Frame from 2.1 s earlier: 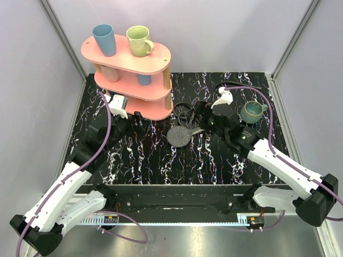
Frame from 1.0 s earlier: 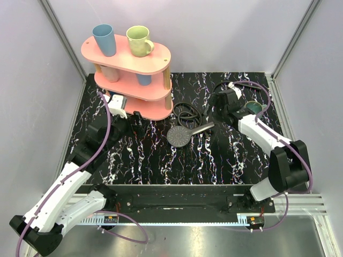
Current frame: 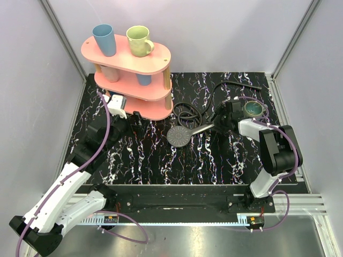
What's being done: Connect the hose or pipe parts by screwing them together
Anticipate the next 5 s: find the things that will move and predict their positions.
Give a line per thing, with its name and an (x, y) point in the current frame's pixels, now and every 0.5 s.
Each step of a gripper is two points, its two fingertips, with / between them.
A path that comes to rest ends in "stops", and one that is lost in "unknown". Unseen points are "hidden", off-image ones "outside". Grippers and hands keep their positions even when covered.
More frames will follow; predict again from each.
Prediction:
grey shower head: (185, 134) (185, 136) (185, 145) (193, 156) (210, 164) (203, 163) (185, 154) (180, 138) (181, 134) (182, 136) (182, 137)
left gripper: (136, 114)/(143, 130) (136, 114)/(143, 130) (136, 114)/(143, 130) (137, 113)/(144, 130) (138, 113)/(145, 130) (141, 113)/(150, 129) (149, 117)/(166, 133) (152, 132)/(168, 145) (153, 132)/(169, 143) (160, 133)/(172, 139) (169, 134)/(176, 138)
right gripper: (210, 119)/(215, 129) (207, 121)/(212, 128) (207, 125)/(210, 131) (211, 132)/(214, 137) (219, 141)/(223, 145) (213, 139)/(217, 143) (204, 134)/(208, 138) (203, 135)/(207, 140) (202, 138)/(205, 142) (201, 143)/(203, 148) (200, 146)/(202, 153)

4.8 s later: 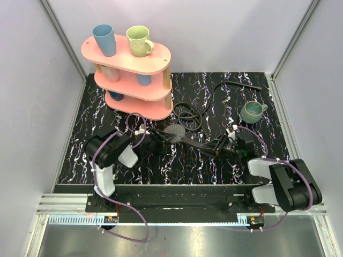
grey shower head: (183, 137) (182, 137) (179, 136) (176, 141) (174, 145) (171, 143) (166, 137) (161, 130) (161, 128) (158, 129) (136, 121)
left gripper: (168, 133)/(176, 137) (170, 136)/(175, 138) (169, 135)/(173, 137) (167, 138)/(171, 141) (164, 141)/(169, 144) (164, 142)/(169, 145) (165, 140)/(170, 143) (165, 139)/(170, 142) (165, 138)/(169, 141) (163, 139)/(167, 141) (141, 131)/(145, 133)
right gripper: (200, 146)/(202, 151) (200, 148)/(203, 156) (198, 138)/(203, 146) (188, 135)/(193, 141) (179, 132)/(183, 135) (175, 126)/(178, 128) (170, 119)/(173, 121) (166, 113)/(170, 115) (165, 111)/(169, 113) (166, 107)/(172, 112) (181, 97)/(187, 106)

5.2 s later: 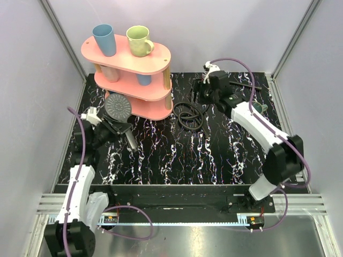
grey shower head: (121, 115) (118, 121) (117, 119) (117, 119) (116, 123) (118, 125) (121, 128) (117, 126) stops
left gripper: (126, 125)/(132, 126) (124, 131)/(130, 132) (123, 130)/(129, 130) (123, 131)/(129, 130) (124, 133)/(131, 131) (125, 135)/(131, 134) (127, 138)/(133, 137) (123, 138)/(129, 137) stops
right gripper: (192, 92)/(195, 103) (180, 118)/(183, 129) (139, 144)/(150, 149) (126, 148)/(136, 155) (130, 148)/(139, 155) (130, 149)/(138, 156) (141, 149)/(150, 156) (193, 121)/(197, 132) (203, 117)/(207, 126) (209, 101)/(216, 108) (207, 102)/(215, 108)

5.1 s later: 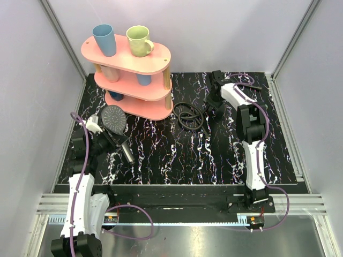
dark flexible hose: (203, 108) (201, 110) (200, 112) (196, 117) (189, 127) (190, 133) (196, 134) stops
right gripper: (205, 103)/(213, 110) (208, 98)/(215, 103) (212, 92)/(216, 96) (209, 101)/(213, 104) (201, 125)/(205, 129) (199, 131)/(203, 136) (201, 110)/(207, 116) (202, 95)/(209, 101) (204, 93)/(211, 99) (207, 98)/(214, 104) (210, 104)/(216, 108)

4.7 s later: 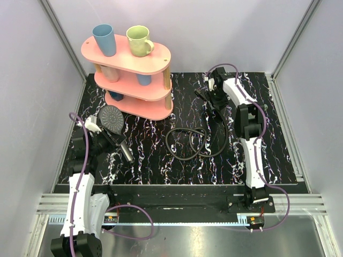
dark flexible hose: (198, 134) (198, 134) (195, 136) (188, 147) (189, 155) (190, 157) stops
right gripper: (208, 103)/(216, 109) (212, 105)/(216, 107) (204, 109)/(208, 110) (183, 134)/(187, 136) (180, 151)/(186, 153) (175, 151)/(183, 155) (169, 149)/(176, 154) (164, 148)/(168, 154) (163, 148)/(167, 154) (164, 148)/(167, 153) (164, 146)/(166, 150)

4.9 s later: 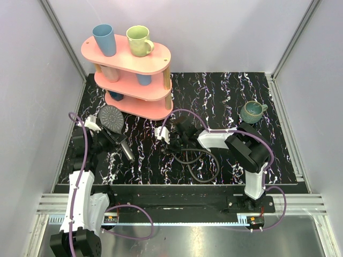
grey shower head: (115, 126) (111, 119) (105, 115) (99, 113) (94, 111) (93, 111) (95, 111) (96, 112) (97, 112) stops
dark flexible hose: (192, 157) (190, 154) (187, 152) (184, 150) stops
left gripper: (121, 138)/(126, 136) (119, 129)/(126, 126) (116, 123)/(123, 120) (113, 119)/(119, 115) (110, 115)/(115, 111) (109, 116)/(114, 111) (110, 116)/(115, 111) (111, 116)/(116, 112) (112, 116)/(117, 112) stops
right gripper: (165, 149)/(167, 153) (159, 136)/(162, 140) (152, 132)/(154, 136) (145, 130)/(144, 134) (139, 129)/(137, 133) (139, 128)/(137, 133) (139, 129)/(138, 133) stops

